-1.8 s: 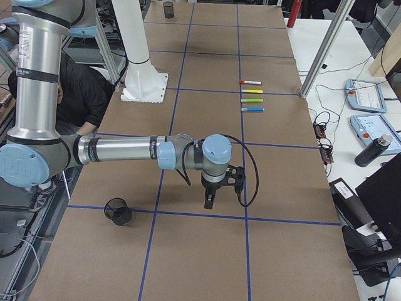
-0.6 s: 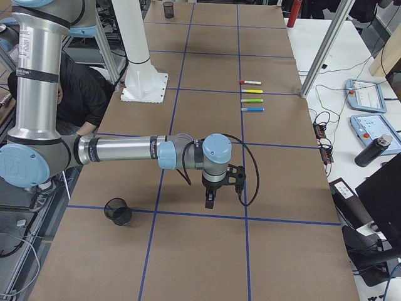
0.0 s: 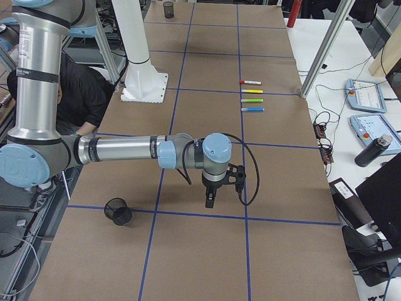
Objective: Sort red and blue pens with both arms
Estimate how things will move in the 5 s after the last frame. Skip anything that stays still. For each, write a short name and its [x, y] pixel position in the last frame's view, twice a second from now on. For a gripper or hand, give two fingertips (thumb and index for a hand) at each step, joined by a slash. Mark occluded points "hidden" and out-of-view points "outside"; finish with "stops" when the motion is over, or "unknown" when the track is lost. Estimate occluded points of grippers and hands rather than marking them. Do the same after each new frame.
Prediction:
green-handled reacher tool: [65, 177] [61, 184] [57, 190] [55, 197] [52, 204] [55, 198] [60, 186] [63, 180] [65, 174] [67, 169] [67, 170]
hand on the left: outside outside outside outside outside outside [57, 152]/[55, 158] [61, 153]/[58, 159] [65, 153]/[61, 160] stops
hand on the right: [68, 140]/[69, 148] [66, 140]/[67, 149] [64, 140]/[64, 149] [64, 141]/[64, 150] [63, 141]/[63, 150] outside outside outside outside [56, 142]/[61, 151] [56, 142]/[61, 152]
robot's left gripper: outside/[224, 2] outside/[224, 2] outside/[224, 3] outside/[224, 3] outside/[224, 3] outside/[229, 2] [243, 10]/[242, 16] [254, 27]/[252, 32] [255, 47]/[253, 54] [249, 62]/[248, 71] [249, 70]/[249, 78]
robot's right gripper: [213, 183]/[210, 204] [213, 182]/[211, 203] [214, 182]/[212, 203] [215, 181]/[213, 202] [216, 181]/[213, 202] [224, 174]/[223, 195] [243, 156]/[246, 174] [248, 138]/[252, 154] [247, 121]/[249, 135] [245, 113]/[247, 127] [245, 112]/[247, 126]

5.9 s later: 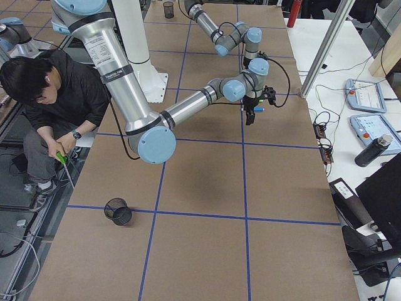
red-capped white pen: hidden hidden hidden hidden hidden hidden [263, 59] [263, 51] [264, 45] stops
green-handled reacher tool: [66, 170] [66, 170] [66, 170] [66, 170] [67, 168] [69, 166] [71, 163] [71, 163] [71, 163] [71, 162] [77, 159]
hand on the left: [65, 154]/[61, 161] [65, 154]/[61, 161] [65, 154]/[61, 161] [65, 154]/[61, 161] [66, 154]/[62, 161] [67, 154]/[64, 161] [68, 154]/[66, 161] [68, 153]/[66, 161] [67, 153]/[66, 162] [65, 154]/[66, 161] [68, 154]/[70, 160]
hand on the right: [56, 142]/[61, 152] [56, 142]/[61, 152] [56, 142]/[61, 152] [57, 142]/[62, 152] [58, 142]/[63, 153] [61, 142]/[67, 153] [64, 142]/[70, 154] [64, 142]/[70, 154] [63, 142]/[70, 154] [64, 143]/[72, 155] [73, 141]/[78, 154]
robot's left gripper: [245, 79]/[245, 84] [245, 81]/[245, 86] [244, 82]/[244, 86] [244, 83]/[244, 86] [244, 83]/[244, 85] [251, 76]/[252, 77] [256, 62]/[257, 63] [257, 52]/[257, 54] [258, 47]/[258, 48] stops
robot's right gripper: [245, 111]/[248, 125] [245, 112]/[248, 126] [245, 114]/[248, 127] [246, 114]/[248, 127] [246, 114]/[248, 128] [249, 112]/[251, 125] [257, 104]/[259, 117] [258, 100]/[259, 111] [253, 101]/[254, 110] [249, 105]/[250, 113] [247, 105]/[248, 111]

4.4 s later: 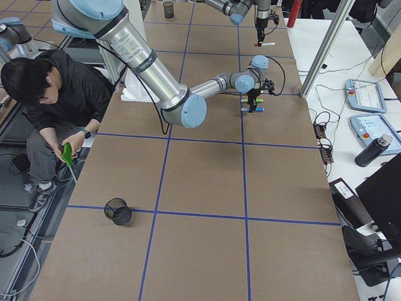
blue pen: [253, 109] [253, 109] [253, 109] [253, 109] [253, 109] [254, 108] [258, 114] [263, 123] [263, 136] [248, 156] [229, 174]
red-capped white pen: [264, 44] [264, 44] [264, 44] [264, 44] [264, 44] [264, 43] [263, 36] [263, 27] [263, 21] hidden hidden
green-handled reacher tool: [70, 163] [76, 160] [78, 160] [80, 161] [80, 162] [78, 162] [77, 162] stops
hand on the left: [65, 154]/[65, 162] [67, 154]/[69, 160] [68, 154]/[71, 159] stops
hand on the right: [63, 144]/[71, 155] [72, 141]/[78, 154] [74, 142]/[80, 155] [76, 144]/[81, 156] [75, 145]/[81, 156] stops
robot's left gripper: [258, 47]/[258, 48] [258, 47]/[258, 48] [257, 47]/[258, 48] [258, 47]/[258, 48] [258, 46]/[258, 47] [258, 46]/[258, 47] [258, 45]/[258, 46] [257, 33]/[257, 34] [253, 19]/[253, 20] [244, 7]/[244, 8] outside
robot's right gripper: [249, 104]/[251, 112] [247, 105]/[248, 112] [246, 106]/[247, 112] [246, 108]/[247, 113] [246, 108]/[247, 112] [247, 108]/[247, 110] [252, 100]/[253, 102] [257, 114]/[258, 116] [256, 140]/[258, 142] [238, 155]/[239, 158] [225, 177]/[227, 180]

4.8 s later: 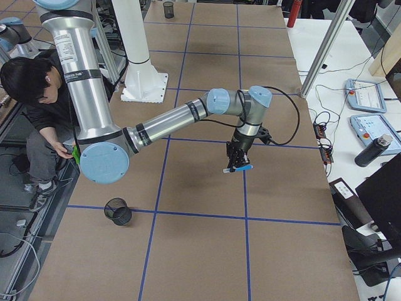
blue pen: [238, 169] [213, 184] [188, 198] [152, 199] [121, 200] [114, 198] [110, 197] [109, 198] [109, 199] hidden hidden
green-handled reacher tool: [77, 162] [72, 169] [67, 176] [65, 180] [62, 183] [65, 176] [67, 170] [67, 168] [68, 166] stops
hand on the left: [67, 151]/[72, 156] outside outside outside [63, 156]/[61, 162] [64, 155]/[62, 161] [65, 153]/[63, 159] [62, 146]/[61, 151] [60, 138]/[58, 144] stops
hand on the right: [72, 145]/[80, 156] [73, 142]/[79, 152] [74, 139]/[77, 148] [71, 141]/[74, 152] [68, 143]/[70, 155] [69, 142]/[71, 154] [69, 141]/[72, 152] [68, 138]/[72, 148] [68, 135]/[72, 145] stops
robot's left gripper: [237, 0]/[236, 2] outside outside outside stops
robot's right gripper: [230, 168]/[232, 171] [208, 190]/[210, 193] [171, 197]/[172, 201] [134, 195]/[135, 199] [113, 196]/[113, 200] [105, 193]/[104, 197] [105, 192]/[104, 196] [105, 193]/[104, 197] [104, 195]/[103, 199] stops

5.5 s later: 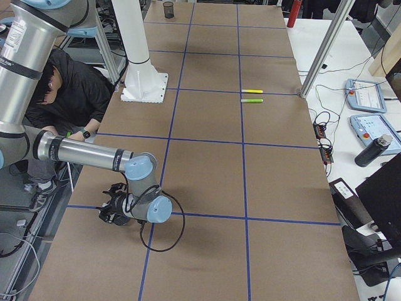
robot's right gripper: [105, 192]/[98, 208] [114, 192]/[106, 214] [142, 197]/[137, 220] [178, 211]/[175, 232] [200, 215]/[196, 235] [206, 209]/[202, 230] [207, 203]/[204, 224] [210, 202]/[206, 223] [210, 202]/[206, 222] [211, 201]/[207, 222] [212, 198]/[209, 218]

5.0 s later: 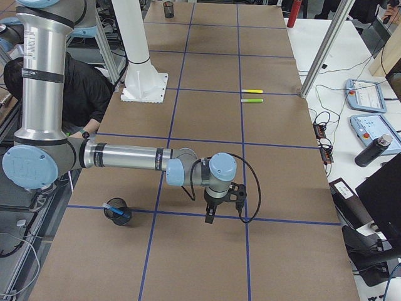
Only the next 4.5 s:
robot's left gripper: outside outside outside outside outside/[229, 4] stops
robot's right gripper: [212, 198]/[208, 219] [217, 191]/[214, 211] [220, 190]/[217, 211] [226, 186]/[223, 206] [228, 183]/[224, 204] [228, 181]/[224, 202] stops

